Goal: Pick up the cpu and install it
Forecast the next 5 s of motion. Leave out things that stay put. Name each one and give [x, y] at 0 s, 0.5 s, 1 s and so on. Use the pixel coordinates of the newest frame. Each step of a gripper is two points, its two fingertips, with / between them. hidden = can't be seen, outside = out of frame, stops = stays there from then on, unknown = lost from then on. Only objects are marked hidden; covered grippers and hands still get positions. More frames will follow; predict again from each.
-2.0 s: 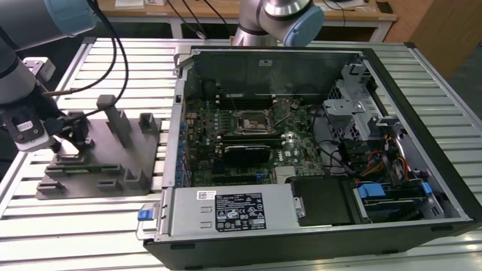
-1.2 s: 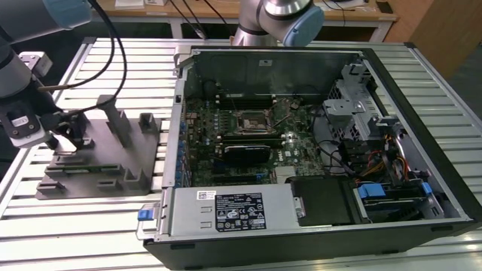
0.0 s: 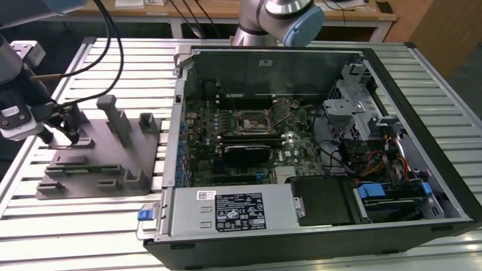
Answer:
silver square CPU: [59, 139] [58, 136] [56, 134] [54, 132] [52, 129] [49, 126] [47, 123] [44, 121] [41, 118] [39, 115] [36, 112]
gripper: [83, 146]/[62, 146] [82, 144]/[60, 144] [80, 142]/[59, 143] [79, 140]/[57, 141] [77, 138]/[55, 138] [75, 135]/[52, 136] [72, 132]/[50, 133] [71, 130]/[47, 131] [68, 127]/[45, 128] [66, 124]/[42, 125] [63, 121]/[39, 122]

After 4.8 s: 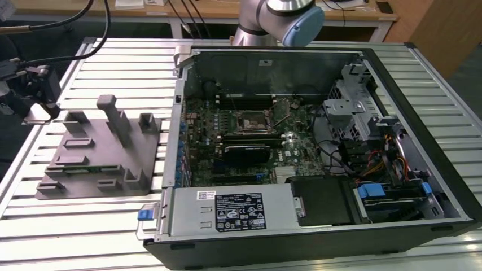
silver square CPU: [37, 114] [34, 110] [31, 107] [27, 102] [23, 98] [19, 94] [15, 88] [10, 82] [5, 76] [1, 71] [0, 69]
gripper: [65, 123]/[40, 123] [62, 119]/[37, 120] [59, 116]/[34, 117] [56, 112]/[31, 113] [53, 109]/[28, 110] [50, 105]/[24, 105] [46, 100]/[19, 101] [42, 95]/[14, 95] [38, 89]/[9, 90] [34, 84]/[5, 85] [31, 82]/[2, 82]

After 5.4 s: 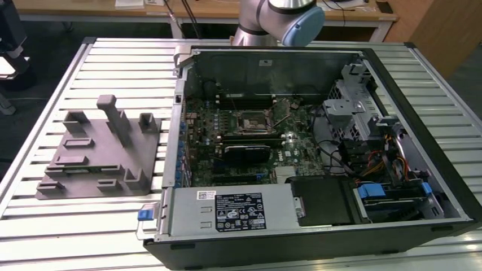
silver square CPU: [1, 68] [7, 68] [15, 68] [25, 68] [36, 68] [50, 68] [63, 68] [76, 67] [88, 67] [101, 66] [116, 66]
gripper: [33, 82]/[3, 82] [39, 81]/[10, 82] [46, 81]/[18, 82] [56, 81]/[27, 82] [66, 81]/[38, 81] [77, 81]/[49, 81] [89, 80]/[60, 81] [100, 80]/[72, 81] [112, 80]/[84, 80] [125, 80]/[97, 80] [137, 80]/[109, 80]

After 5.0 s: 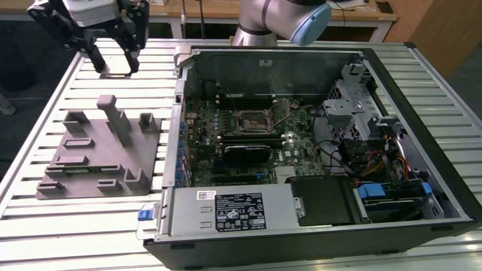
silver square CPU: [116, 66] [129, 66] [143, 66] [157, 66] [171, 66] [184, 66] [197, 66] [211, 66] [225, 66] [238, 67] [245, 69]
gripper: [137, 80]/[109, 80] [149, 79]/[121, 80] [161, 79]/[134, 80] [174, 79]/[147, 79] [188, 79]/[161, 79] [201, 78]/[174, 79] [213, 78]/[187, 79] [225, 78]/[199, 78] [238, 78]/[211, 78] [250, 78]/[224, 78] [261, 78]/[235, 78]

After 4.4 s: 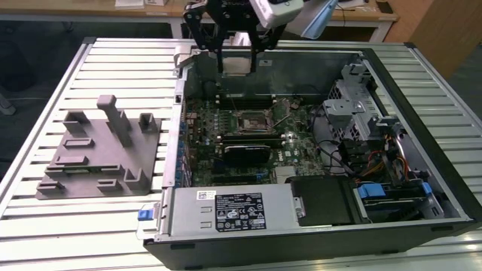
silver square CPU: [236, 66] [244, 68] [251, 70] [256, 74] [257, 78] [257, 82] [258, 86] [257, 90] [257, 93] [256, 96] [256, 98]
gripper: [247, 78]/[221, 78] [259, 78]/[233, 78] [265, 80]/[240, 80] [268, 84]/[243, 84] [269, 88]/[244, 88] [269, 92]/[245, 92] [269, 95]/[245, 95] [268, 98]/[245, 99] [268, 101]/[244, 102] [267, 104]/[244, 104] [267, 106]/[244, 106]

